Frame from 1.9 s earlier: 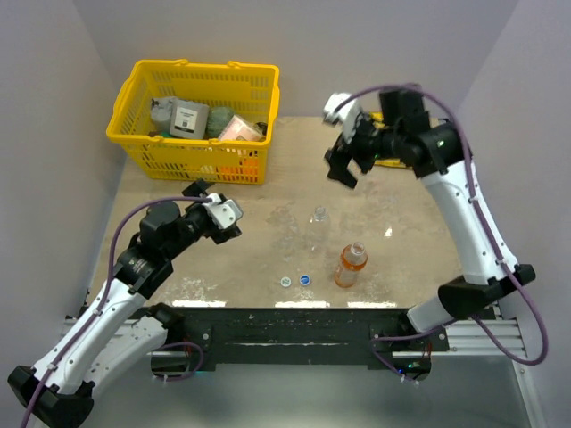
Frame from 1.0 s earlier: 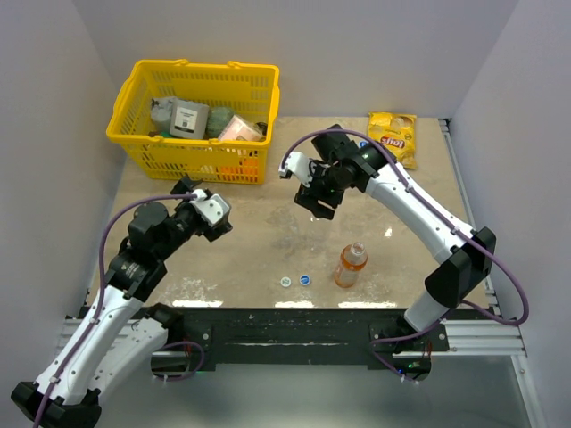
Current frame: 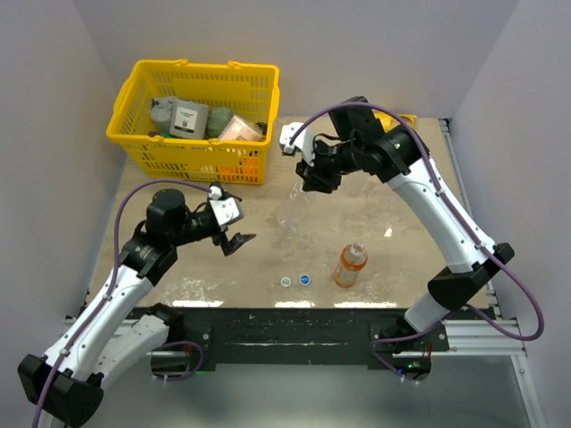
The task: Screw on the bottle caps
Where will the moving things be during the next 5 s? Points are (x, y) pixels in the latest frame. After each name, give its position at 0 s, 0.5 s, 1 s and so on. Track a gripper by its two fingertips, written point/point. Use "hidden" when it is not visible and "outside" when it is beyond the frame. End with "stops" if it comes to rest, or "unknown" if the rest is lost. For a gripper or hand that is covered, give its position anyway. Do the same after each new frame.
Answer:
clear plastic bottle: (294, 205) (268, 203) (249, 202) (241, 203) (206, 185) (181, 169) (182, 170) (184, 170) (186, 169) (193, 178) (204, 193)
blue and white bottle cap: (305, 280) (305, 280) (305, 280) (305, 280) (305, 280) (305, 280) hidden hidden hidden hidden (293, 216)
robot's left gripper: (241, 200)/(255, 234) (262, 198)/(273, 231) (268, 199)/(277, 228) (252, 209)/(258, 219) (199, 192)/(210, 197) (183, 182)/(195, 185) (185, 182)/(197, 185) (187, 183)/(198, 186) (189, 184)/(201, 186) (193, 185)/(204, 189) (200, 193)/(205, 205)
robot's right gripper: (304, 186)/(306, 177) (288, 193)/(288, 184) (276, 189)/(277, 180) (290, 188)/(294, 167) (284, 284)/(280, 264) (297, 287)/(295, 271) (305, 287)/(303, 270) (303, 286)/(301, 271) (306, 285)/(304, 275) (302, 275)/(301, 266) (295, 221)/(295, 209)

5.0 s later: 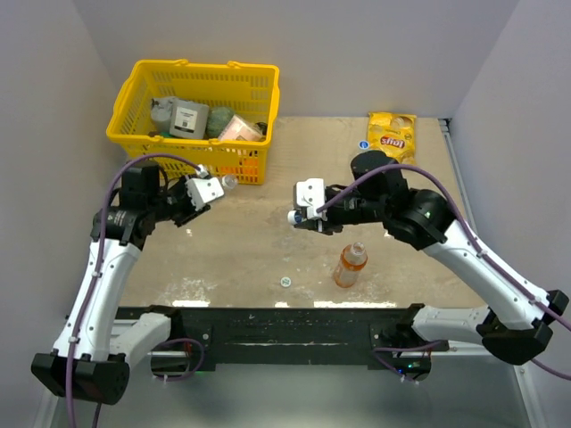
clear plastic bottle: (203, 193) (219, 201) (224, 201) (222, 200) (218, 202) (216, 191) (213, 186) (210, 180) (207, 174) (197, 178) (204, 179)
blue and white bottle cap: (294, 217) (283, 200) (274, 196) (267, 197) (263, 200) (260, 190) (255, 188) (252, 183) (251, 174) (244, 173) (251, 175)
robot's left gripper: (200, 196)/(205, 207) (226, 195)/(225, 208) (229, 195)/(230, 208) (229, 194)/(231, 208) (227, 190)/(230, 203) (221, 180)/(225, 193) (218, 173)/(222, 185) (213, 168)/(218, 179) (207, 156)/(213, 164) (190, 159)/(197, 163) (188, 162)/(193, 165)
robot's right gripper: (295, 222)/(295, 210) (282, 206)/(282, 193) (273, 205)/(273, 192) (269, 201)/(269, 188) (266, 207)/(266, 194) (260, 199)/(262, 186) (259, 196)/(261, 183) (252, 192)/(255, 181) (251, 181)/(256, 173) (244, 177)/(246, 173) (244, 179)/(246, 176)

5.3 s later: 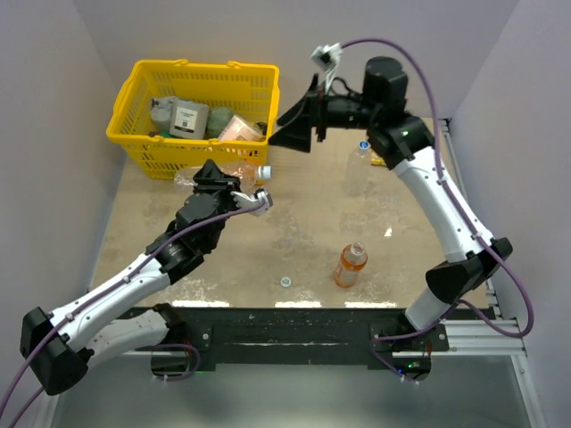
clear plastic bottle: (220, 176) (239, 202) (242, 209) (243, 214) (240, 213) (231, 197) (215, 186) (220, 196) (239, 213) (245, 223) (245, 223)
blue and white bottle cap: (265, 172) (274, 192) (279, 202) (280, 209) (276, 209) (266, 190) (255, 180) (262, 193) (279, 211) (286, 222) (284, 223)
robot's left gripper: (212, 161)/(216, 170) (240, 202)/(244, 214) (250, 217)/(252, 230) (249, 218)/(250, 230) (248, 215)/(249, 228) (227, 185)/(232, 197) (208, 170)/(213, 175) (215, 171)/(218, 179) (248, 207)/(250, 220) (253, 226)/(253, 239) (253, 226)/(253, 239)
robot's right gripper: (269, 140)/(277, 122) (307, 203)/(311, 168) (293, 217)/(286, 184) (287, 219)/(279, 196) (279, 217)/(274, 207) (261, 190)/(261, 178) (255, 185)/(258, 183) (270, 136)/(275, 129) (302, 221)/(299, 194) (293, 224)/(285, 201) (289, 229)/(282, 216)

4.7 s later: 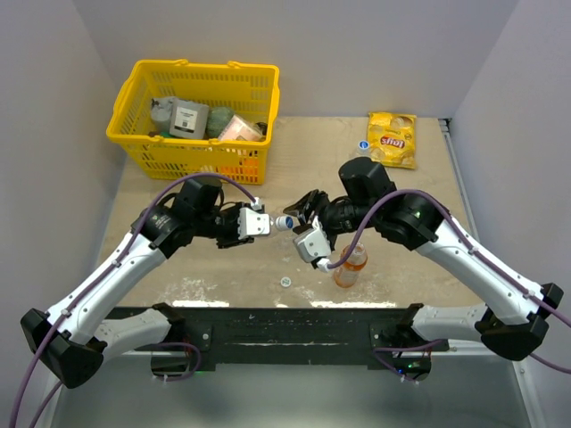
clear plastic bottle: (245, 223) (239, 213) (223, 195) (219, 197) (238, 201) (248, 223) (248, 225) (246, 222) (236, 211) (221, 200) (230, 219)
blue and white bottle cap: (286, 222) (278, 210) (263, 186) (261, 192) (278, 196) (289, 223) (288, 225) (287, 225) hidden (260, 198) (270, 222)
robot's left gripper: (253, 226)/(253, 239) (252, 226)/(252, 239) (223, 172)/(230, 181) (204, 181)/(209, 186) (237, 197)/(241, 210) (253, 225)/(254, 238) (253, 226)/(253, 239) (253, 226)/(253, 239) (234, 196)/(240, 208) (216, 183)/(221, 189) (217, 190)/(218, 195)
robot's right gripper: (292, 229)/(284, 212) (287, 228)/(282, 219) (264, 179)/(266, 172) (257, 188)/(260, 186) (304, 191)/(305, 161) (297, 223)/(287, 201) (296, 230)/(285, 215) (291, 231)/(285, 223) (271, 203)/(272, 192) (259, 194)/(262, 188) (258, 188)/(260, 183)

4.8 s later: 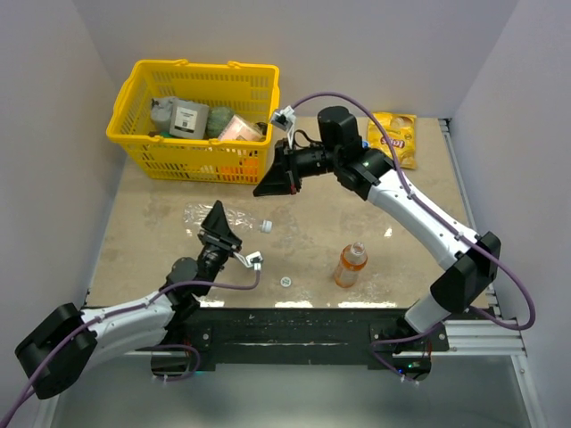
clear plastic bottle: (226, 219) (238, 219) (243, 223) (242, 224) (266, 215) (308, 199) (343, 186) (337, 192) (330, 197) (320, 199) (315, 201)
blue and white bottle cap: (267, 226) (277, 213) (281, 213) (280, 215) hidden hidden hidden hidden hidden hidden hidden
robot's left gripper: (220, 201)/(220, 205) (236, 190)/(241, 201) (249, 220)/(253, 233) (251, 221)/(255, 233) (245, 206)/(257, 240) (229, 207)/(248, 238) (227, 211)/(246, 241) stops
robot's right gripper: (254, 192)/(254, 192) (287, 201)/(287, 172) (285, 224)/(280, 195) (278, 229)/(273, 208) (278, 214)/(276, 202) (325, 188)/(325, 178) (345, 180)/(344, 169) (345, 185)/(341, 175) (340, 190)/(336, 181) (336, 192)/(329, 180) (331, 193)/(323, 179)

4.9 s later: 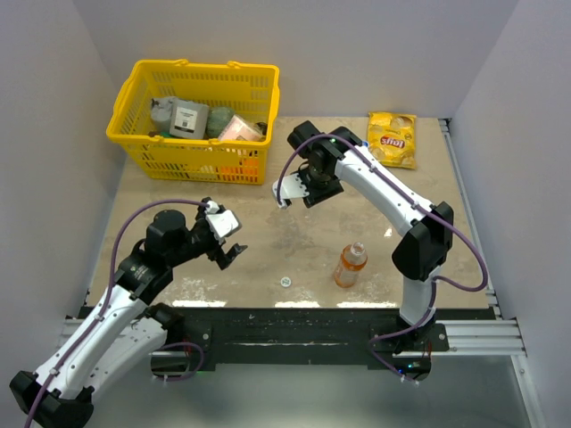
orange-labelled bottle: (351, 265) (351, 265) (351, 265) (351, 265) (351, 265) (354, 270) (357, 285) (354, 297) (352, 307) (353, 310) (355, 311)
robot's left gripper: (228, 215)/(246, 245) (228, 215)/(246, 245) (229, 215)/(247, 245) (230, 216)/(247, 246) (233, 218)/(250, 247) (237, 217)/(253, 246) (235, 215)/(252, 245) (285, 218)/(283, 255) (351, 262)/(325, 287) (363, 284)/(334, 300) (369, 297)/(345, 309)
robot's right gripper: (331, 193)/(323, 179) (331, 196)/(321, 177) (329, 201)/(316, 174) (306, 202)/(296, 169) (345, 239)/(348, 203) (354, 270)/(354, 246) (360, 276)/(359, 248) (356, 259)/(365, 230) (387, 169)/(423, 144) (396, 164)/(437, 140) (395, 167)/(436, 143)

